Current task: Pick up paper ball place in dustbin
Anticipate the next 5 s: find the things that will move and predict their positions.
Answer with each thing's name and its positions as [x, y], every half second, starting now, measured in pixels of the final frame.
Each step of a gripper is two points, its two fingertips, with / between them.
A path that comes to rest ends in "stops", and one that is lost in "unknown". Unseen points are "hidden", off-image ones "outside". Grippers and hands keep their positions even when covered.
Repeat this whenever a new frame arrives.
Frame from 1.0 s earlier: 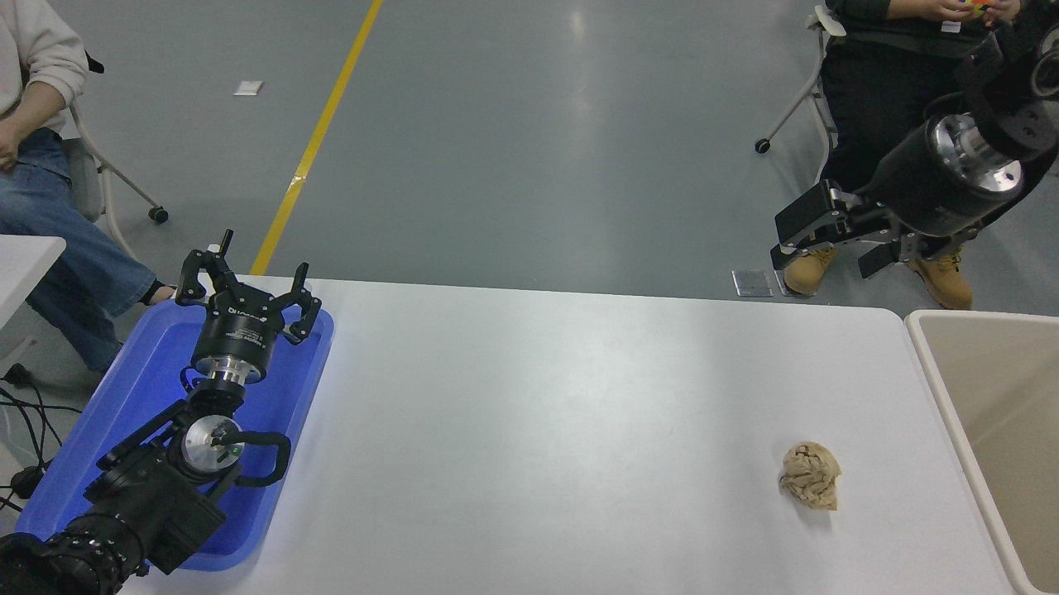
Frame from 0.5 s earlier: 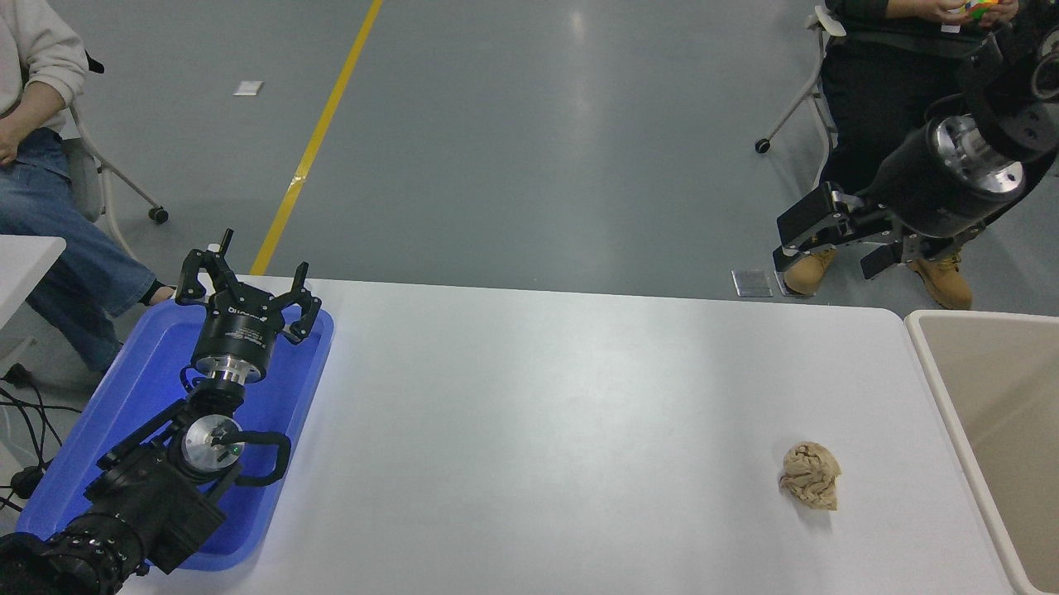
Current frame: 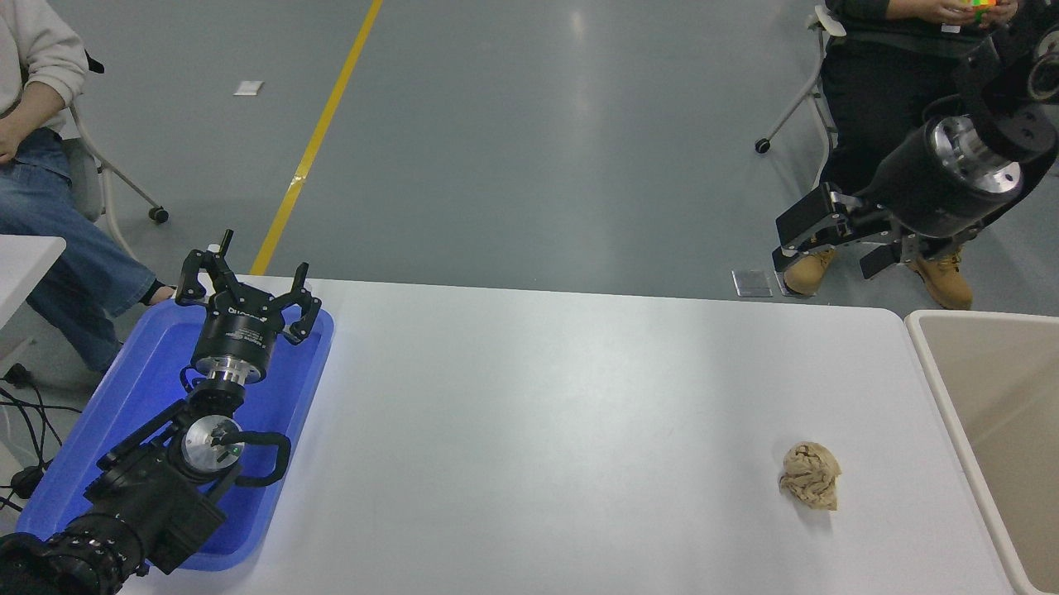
crumpled brown paper ball: [811, 474] [811, 474] [811, 474] [811, 474] [811, 474] [811, 474] [811, 475] [811, 476] [797, 474] [824, 416] [844, 315]
robot's right gripper: [782, 263]/[864, 270] [784, 253]/[865, 261] [791, 244]/[872, 253] [802, 328]/[877, 335] [804, 387]/[873, 392] [792, 421]/[858, 429] [778, 444]/[842, 454] [776, 458]/[837, 468] [793, 471]/[793, 471] [819, 420]/[819, 420] [833, 297]/[833, 297]

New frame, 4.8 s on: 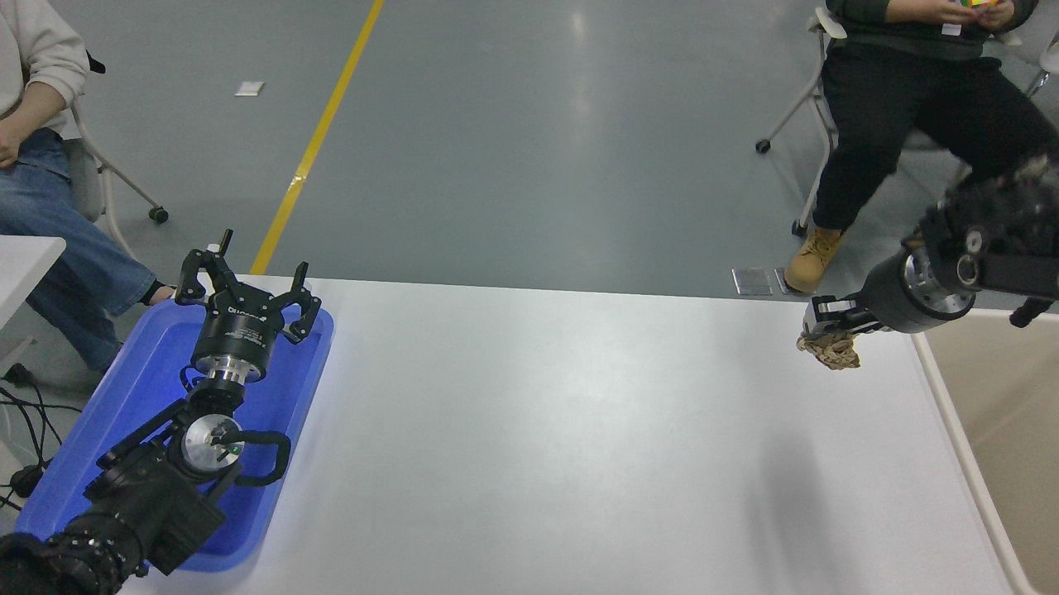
crumpled brown paper ball: [829, 339] [869, 274] [908, 231] [973, 247] [1054, 304] hidden [1056, 413] hidden hidden hidden hidden
robot's right gripper: [826, 342]/[826, 342] [866, 245]/[866, 245] [893, 220]/[893, 220] [974, 222]/[974, 222] outside outside outside outside outside outside outside/[1022, 134]

